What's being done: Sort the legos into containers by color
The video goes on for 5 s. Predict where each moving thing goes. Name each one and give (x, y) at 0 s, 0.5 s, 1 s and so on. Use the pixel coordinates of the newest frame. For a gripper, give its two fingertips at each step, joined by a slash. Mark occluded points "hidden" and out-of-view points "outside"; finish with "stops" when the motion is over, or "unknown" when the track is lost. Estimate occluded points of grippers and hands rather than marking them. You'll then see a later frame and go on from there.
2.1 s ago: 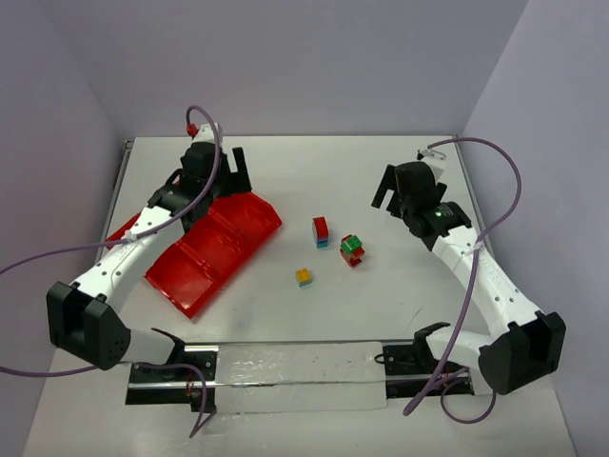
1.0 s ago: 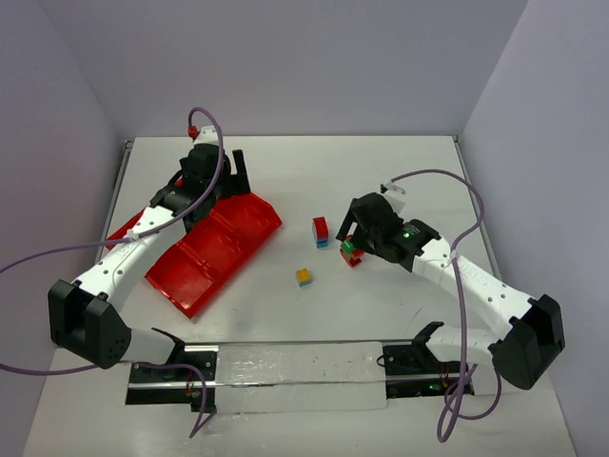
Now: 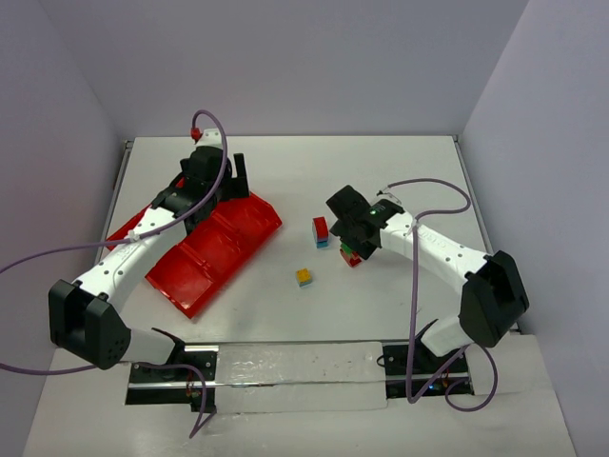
dark green square brick: (351, 245) (351, 245) (349, 244) (351, 244) (353, 243) (346, 238) (327, 227) (315, 228) (311, 226) stops
flat red brick: (352, 248) (352, 247) (350, 247) (352, 246) (353, 246) (343, 240) (317, 227) (303, 227) (298, 224) (296, 226) (293, 225)
light green square brick: (352, 251) (352, 251) (350, 250) (352, 249) (353, 249) (343, 244) (318, 232) (303, 235) (298, 233) stops
small red square brick: (351, 254) (351, 254) (350, 253) (352, 251) (353, 250) (342, 246) (315, 236) (300, 240) (294, 238) (292, 240) (288, 239)
curved red brick: (350, 258) (350, 258) (349, 256) (351, 254) (352, 253) (341, 249) (312, 239) (297, 244) (292, 243) (289, 245) (286, 244)
robot's left gripper: (209, 186)/(243, 183) (209, 186)/(242, 183) (207, 186)/(241, 183) (207, 189)/(241, 186) (207, 189)/(241, 187) (215, 189)/(248, 188) (269, 191)/(289, 207) (286, 208)/(299, 227) (291, 216)/(304, 234) (295, 220)/(301, 228) (294, 222)/(300, 229)
robot's right gripper: (342, 234)/(360, 249) (346, 236)/(359, 247) (346, 236)/(359, 245) (352, 236)/(362, 242) (351, 237)/(364, 243) (346, 226)/(357, 230) (320, 218)/(330, 219) (307, 220)/(317, 221) (304, 219)/(313, 220) stops

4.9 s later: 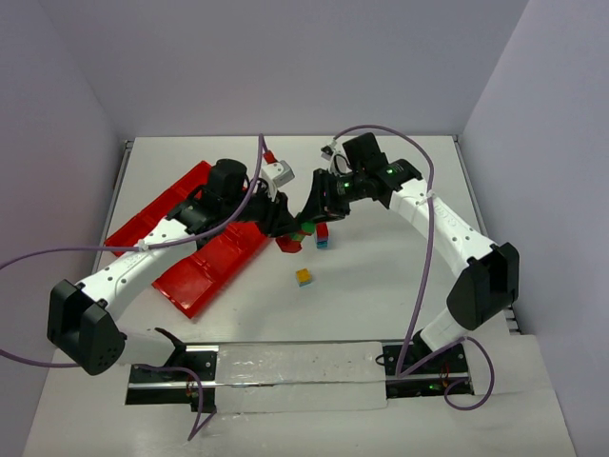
dark green square brick: (307, 227) (329, 212) (342, 206) (315, 210) (325, 220) (267, 204) (251, 211) (254, 221) stops
flat red brick: (295, 227) (283, 217) (249, 190) (232, 179) (233, 176) (204, 147) (204, 151) (204, 153) (254, 159) stops
light green square brick: (296, 235) (281, 227) (247, 200) (233, 189) (234, 186) (207, 157) (206, 161) (206, 163) (253, 169) stops
small red square brick: (291, 241) (277, 233) (245, 208) (234, 196) (235, 193) (210, 165) (210, 170) (209, 171) (255, 177) stops
curved red brick: (288, 246) (275, 238) (245, 214) (235, 203) (236, 200) (213, 173) (213, 176) (212, 178) (255, 187) stops
robot's left gripper: (295, 221)/(300, 228) (289, 226)/(295, 232) (240, 188)/(250, 190) (223, 178)/(232, 177) (223, 176)/(232, 174) (192, 150)/(201, 145) (192, 155)/(201, 149) (194, 156)/(202, 151) (243, 158)/(245, 155) stops
robot's right gripper: (301, 219)/(309, 221) (318, 201)/(327, 205) (336, 201)/(347, 203) (310, 206)/(321, 206) (319, 215)/(331, 215) (259, 198)/(269, 199) (242, 205)/(257, 207) (259, 199)/(276, 201) (266, 183)/(282, 178) (258, 172)/(268, 171) (258, 164)/(262, 166)

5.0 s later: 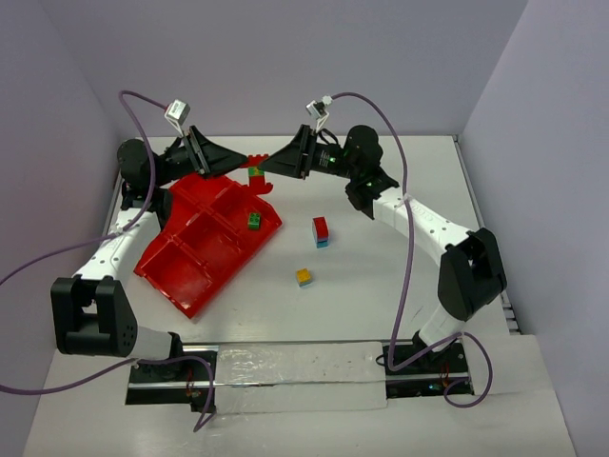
flat red brick: (254, 161) (255, 156) (254, 156) (254, 157) (254, 157) (252, 154) (225, 151) (196, 176) (197, 190) stops
light green square brick: (256, 170) (256, 166) (255, 165) (254, 167) (255, 172) (258, 183) (280, 198) (308, 197) (312, 201) (312, 198) (306, 182)
small red square brick: (257, 180) (257, 176) (257, 175) (256, 176) (257, 181) (260, 192) (282, 206) (310, 206) (314, 209) (314, 206) (307, 191)
curved red brick: (259, 189) (258, 185) (258, 184) (257, 185) (258, 189) (261, 200) (283, 214) (311, 213) (315, 216) (315, 213) (307, 198)
robot's left gripper: (247, 159)/(246, 156) (246, 154)/(246, 152) (245, 154)/(245, 151) (245, 156)/(245, 153) (245, 156)/(245, 153) (244, 154)/(244, 151) (207, 135)/(212, 130) (185, 177)/(193, 171) (190, 189)/(203, 181) (206, 162)/(234, 152) (266, 187)/(277, 184)
robot's right gripper: (258, 165)/(262, 166) (257, 169)/(262, 171) (253, 171)/(257, 174) (253, 170)/(255, 172) (252, 172)/(254, 173) (255, 187)/(258, 189) (280, 202)/(286, 203) (307, 202)/(316, 204) (310, 204)/(319, 205) (311, 202)/(320, 203) (303, 184)/(310, 187)

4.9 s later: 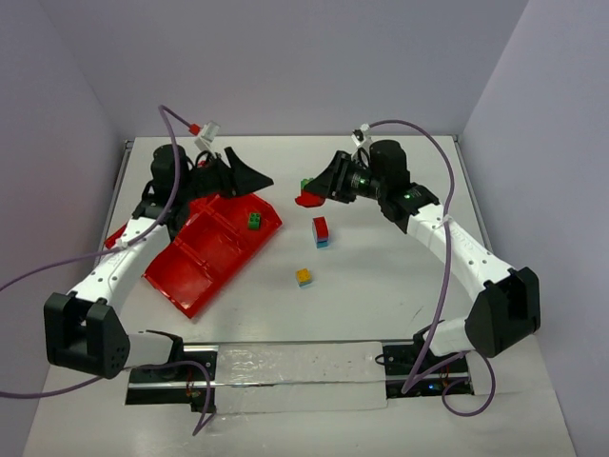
light green square brick: (308, 185) (297, 170) (293, 167) (291, 165) (292, 164) (316, 149) (337, 156) (337, 163) (336, 168) (330, 168) (317, 167)
small red square brick: (309, 193) (297, 180) (293, 176) (292, 174) (293, 173) (315, 159) (336, 165) (336, 171) (336, 177) (330, 178) (317, 177)
curved red brick: (309, 201) (297, 188) (293, 185) (292, 184) (292, 189) (274, 178) (219, 161) (213, 176) (208, 188) (207, 193) hidden
robot's left gripper: (260, 182)/(272, 180) (278, 187)/(284, 185) (284, 190)/(287, 187) (288, 186)/(288, 184) (288, 188)/(288, 187) (278, 192)/(281, 190) (207, 166)/(217, 161) (199, 184)/(209, 179) (191, 192)/(218, 180) (233, 151)/(258, 147) (289, 178)/(298, 174)
robot's right gripper: (306, 188)/(313, 190) (294, 174)/(299, 178) (290, 168)/(294, 172) (290, 167)/(293, 171) (290, 168)/(294, 171) (307, 150)/(312, 154) (334, 162)/(341, 166) (335, 168)/(341, 173) (335, 170)/(342, 175) (327, 173)/(334, 176) (313, 170)/(318, 172)

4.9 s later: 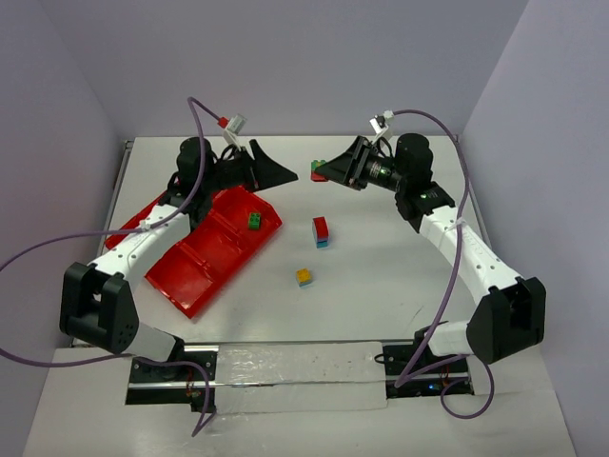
light green square brick: (319, 167) (306, 172) (301, 178) (301, 178) (301, 178) (302, 176) (301, 175) (299, 174) (290, 166) (270, 164) (247, 195)
small red square brick: (319, 176) (307, 182) (302, 189) (302, 189) (302, 189) (303, 187) (303, 186) (302, 185) (307, 195) (317, 204) (322, 202)
robot's left gripper: (286, 178)/(296, 174) (295, 174)/(298, 171) (298, 175)/(299, 173) (299, 177)/(300, 175) (299, 176)/(300, 175) (299, 174)/(301, 173) (298, 173)/(299, 172) (296, 172)/(297, 170) (284, 160)/(286, 157) (263, 161)/(269, 157) (237, 198)/(246, 195)
robot's right gripper: (316, 169)/(321, 172) (304, 176)/(308, 177) (298, 183)/(302, 185) (298, 183)/(302, 185) (298, 183)/(302, 184) (298, 183)/(305, 185) (299, 183)/(303, 184) (298, 182)/(303, 183) (301, 195)/(307, 196) (314, 202)/(321, 202) (319, 200)/(327, 200)

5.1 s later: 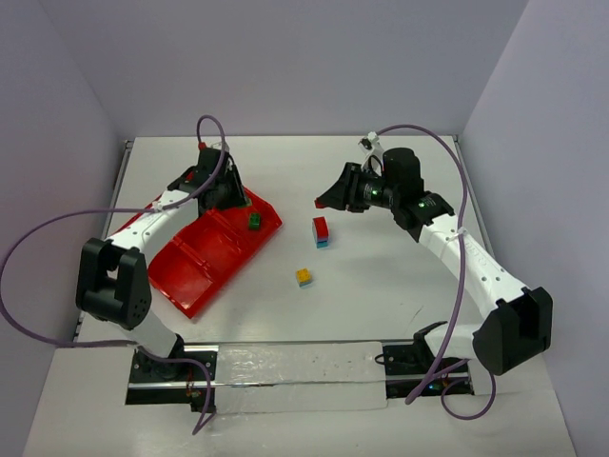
light green square brick: (245, 202) (243, 224) stops
small red square brick: (323, 202) (321, 198) (268, 177) (222, 171) (209, 177) (206, 179) stops
robot's left gripper: (238, 203)/(247, 200) (229, 206)/(255, 199) (176, 152)/(206, 137) (155, 151)/(186, 132) (153, 157)/(184, 138) (156, 163)/(187, 146) (156, 163)/(187, 145) (166, 165)/(195, 148) (176, 169)/(204, 153) stops
robot's right gripper: (319, 199)/(327, 200) (317, 196)/(325, 197) (265, 171)/(275, 171) (214, 167)/(225, 167) (204, 179)/(214, 179) (198, 178)/(210, 179) (200, 173)/(217, 174) (312, 168)/(338, 172) (315, 223)/(342, 221) (313, 230)/(334, 228) (316, 230)/(328, 229)

